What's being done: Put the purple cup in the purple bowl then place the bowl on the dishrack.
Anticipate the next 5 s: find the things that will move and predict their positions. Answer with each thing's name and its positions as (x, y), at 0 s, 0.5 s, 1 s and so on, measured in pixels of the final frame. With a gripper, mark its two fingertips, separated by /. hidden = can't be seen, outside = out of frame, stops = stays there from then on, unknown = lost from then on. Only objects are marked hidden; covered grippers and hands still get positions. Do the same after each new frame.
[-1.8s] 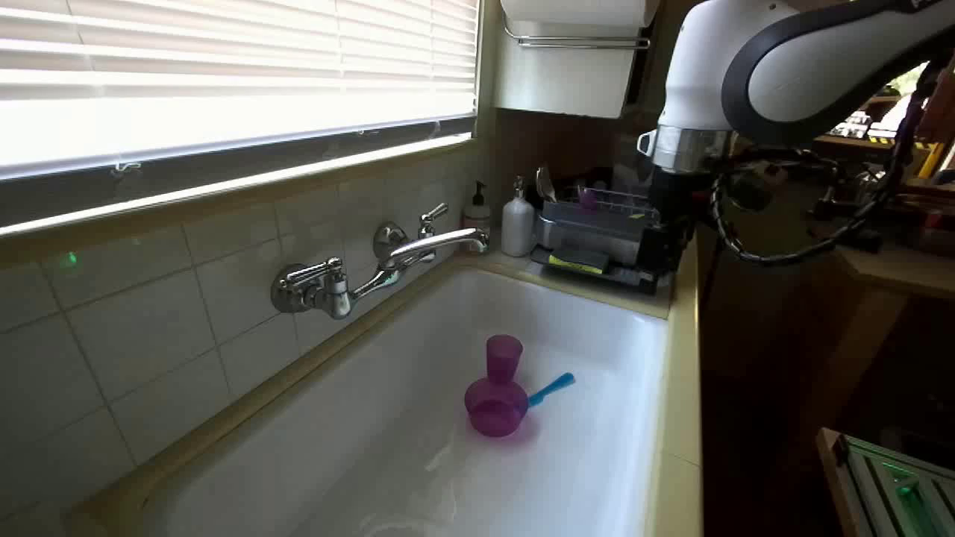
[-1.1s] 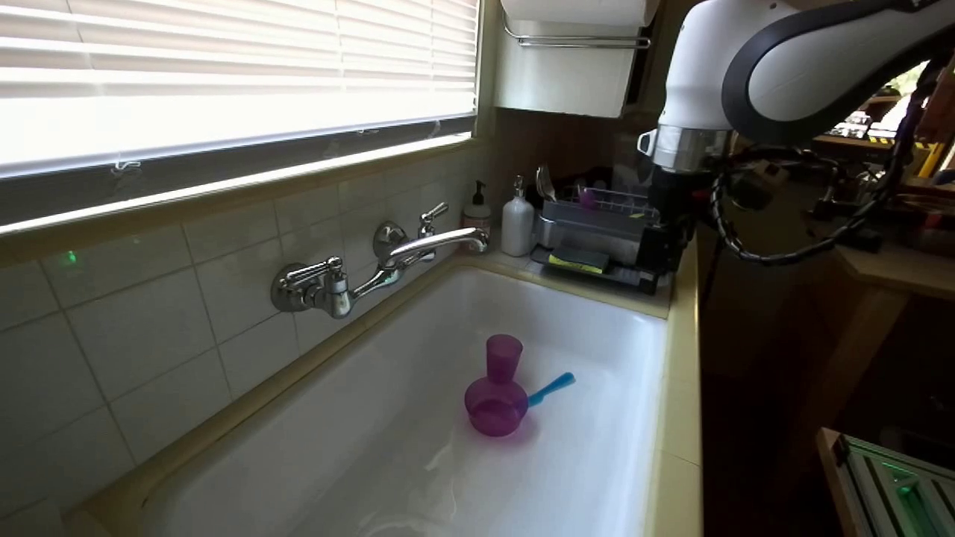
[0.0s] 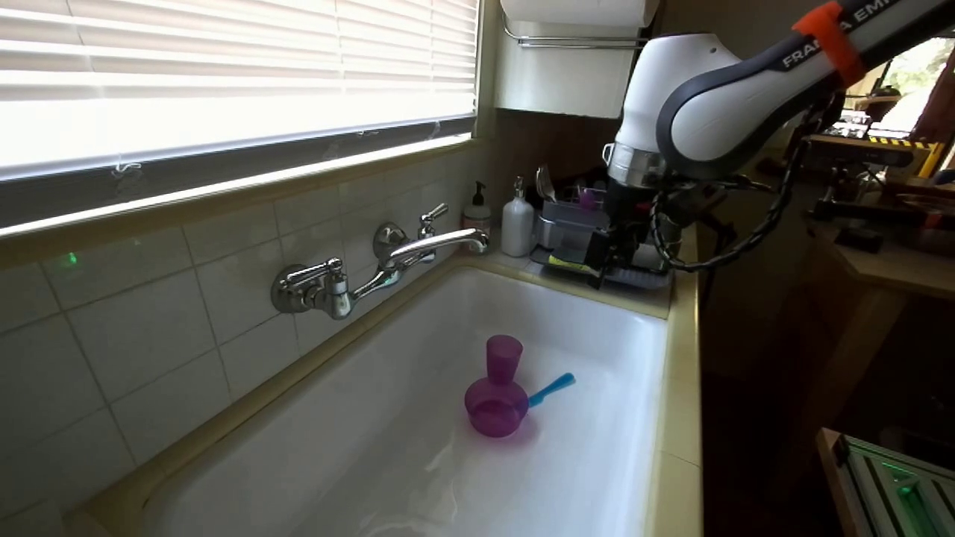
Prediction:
gripper: (621, 268)/(595, 286) (605, 275)/(576, 288) (571, 293)/(544, 305) (542, 309)/(523, 325) (527, 326)/(513, 347) (522, 339)/(511, 363) (511, 344)/(502, 367) (499, 356)/(494, 367) (495, 355)/(494, 356) (497, 347)/(496, 348) (505, 342)/(504, 343)

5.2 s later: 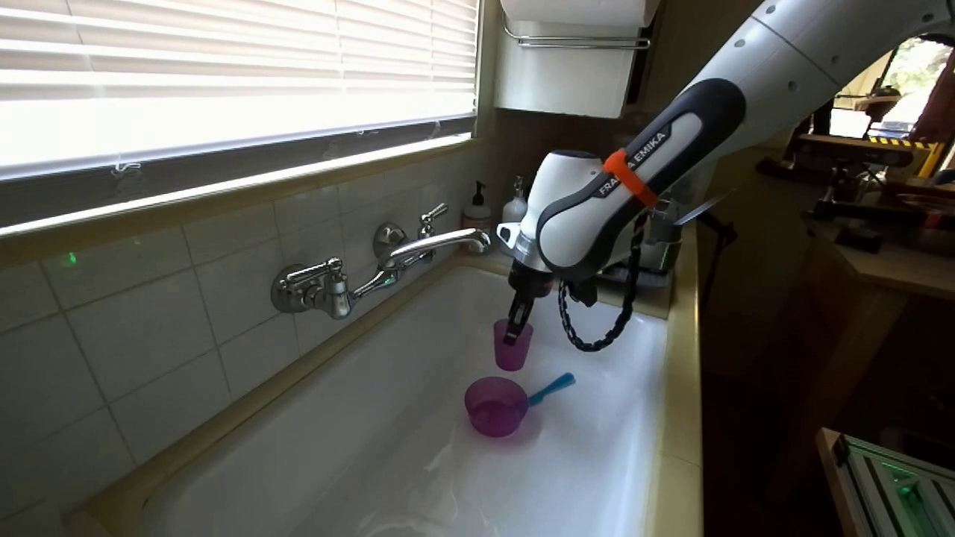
purple cup: (512, 345) (506, 360) (505, 375) (504, 388) (502, 402) stops
gripper: (509, 342)/(509, 343) (505, 358)/(505, 359) (504, 372)/(504, 374) (505, 388)/(505, 389) (504, 388)/(503, 400) (509, 366)/(506, 396) (523, 342)/(514, 370) (526, 340)/(516, 367) (521, 335)/(505, 358) (516, 340)/(496, 358) (521, 353)/(502, 371)

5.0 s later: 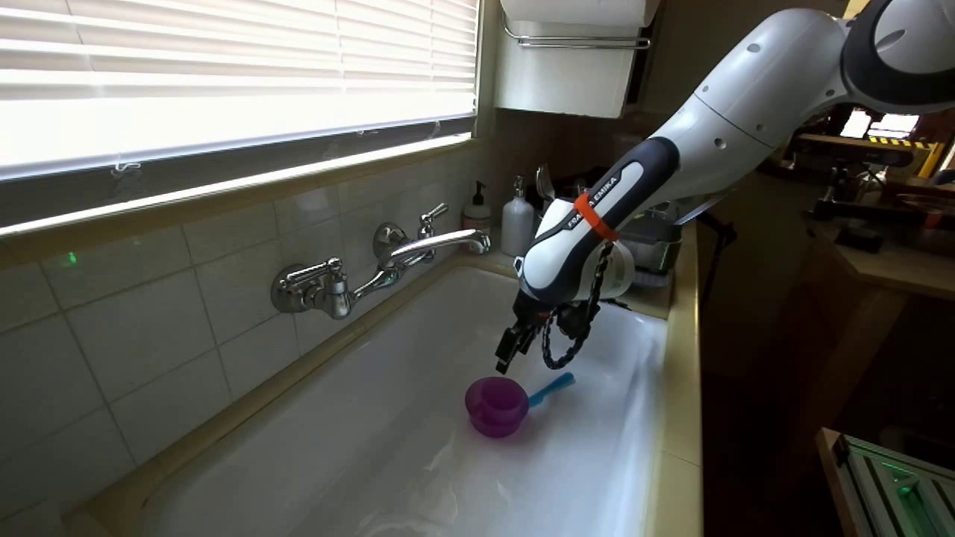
purple cup: (501, 406) (501, 405) (501, 401) (494, 395) (483, 389) (481, 388) (485, 374) (495, 363) (511, 357) (527, 352) (549, 330)
purple bowl: (495, 407) (496, 407) (498, 403) (498, 397) (490, 392) (482, 390) (484, 377) (494, 366) (509, 362) (524, 357) (548, 337)
gripper: (521, 353)/(502, 371) (528, 365)/(512, 386) (519, 377)/(509, 391) (510, 384)/(506, 390) (501, 385)/(500, 386) (492, 384)/(492, 385) (490, 370)/(490, 371) (498, 355)/(498, 356) (518, 354)/(517, 355) (532, 357)/(531, 357) (560, 340)/(559, 340)

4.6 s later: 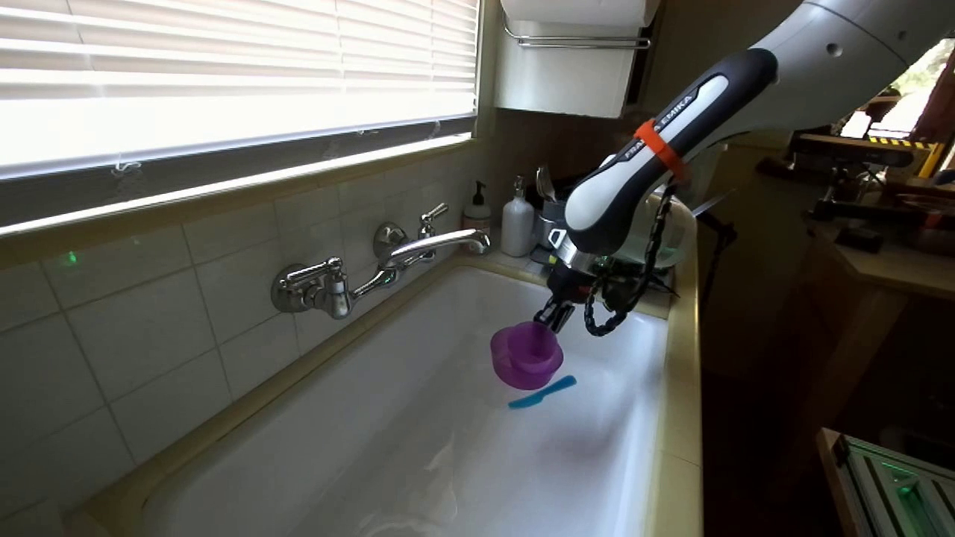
purple cup: (530, 351) (554, 325) (574, 304) (589, 289) (598, 280) (603, 274) (607, 260) (607, 242) (614, 222) (622, 204) (626, 192)
purple bowl: (527, 357) (553, 332) (575, 312) (590, 299) (600, 291) (605, 283) (610, 268) (612, 252) (619, 232) (626, 215) (629, 203)
gripper: (536, 354)/(535, 355) (566, 334)/(565, 335) (588, 311)/(587, 312) (609, 297)/(608, 297) (615, 294)/(613, 295) (620, 287)/(618, 288) (627, 275)/(625, 275) (628, 255)/(626, 255) (636, 238)/(634, 238) (644, 223)/(642, 223) (648, 208)/(646, 207)

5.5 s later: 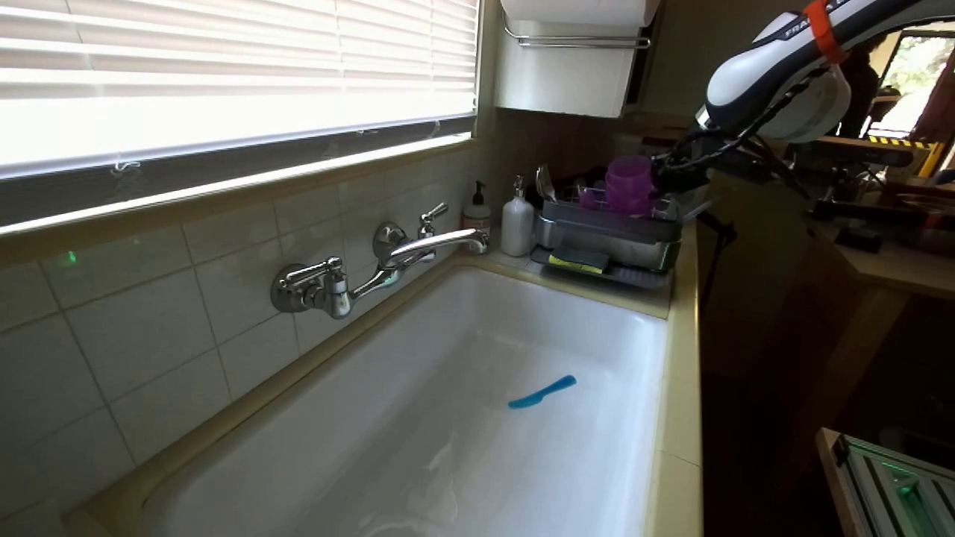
purple cup: (630, 180) (628, 177) (630, 176) (631, 175) (628, 176) (623, 182) (615, 189) (609, 197) (604, 204) stops
purple bowl: (633, 192) (633, 188) (634, 185) (635, 182) (634, 182) (629, 187) (624, 192) (617, 201) (611, 207) stops
gripper: (652, 202)/(651, 201) (653, 199)/(651, 198) (655, 196)/(653, 196) (656, 194)/(655, 194) (654, 195)/(652, 195) (649, 200)/(648, 200) (645, 207)/(643, 207) (644, 211)/(639, 210) (653, 209)/(628, 203) (659, 206)/(624, 198) (660, 201)/(624, 194)

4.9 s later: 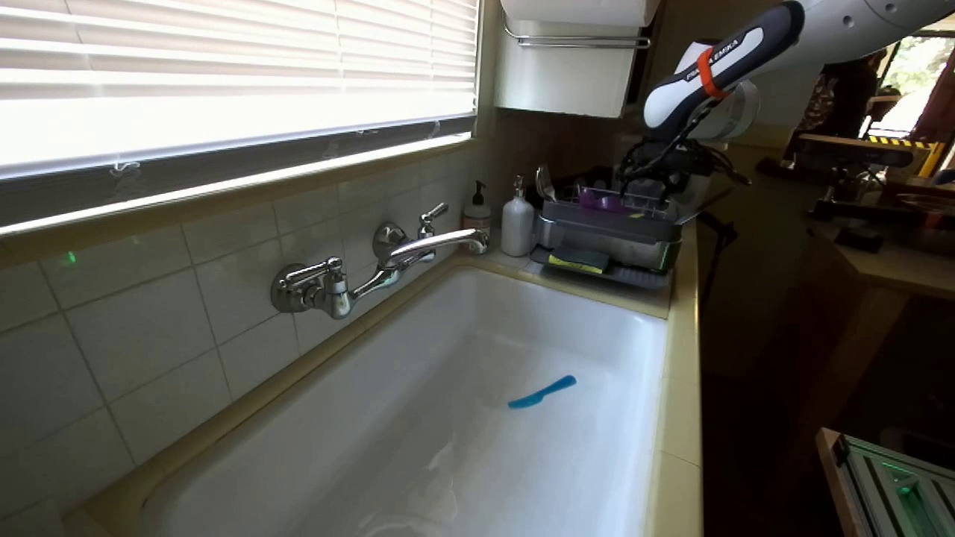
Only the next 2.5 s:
gripper: (660, 202)/(624, 195) (661, 195)/(624, 190) (662, 186)/(624, 183) (658, 180)/(621, 177) (641, 187)/(605, 184) (637, 200)/(604, 200)

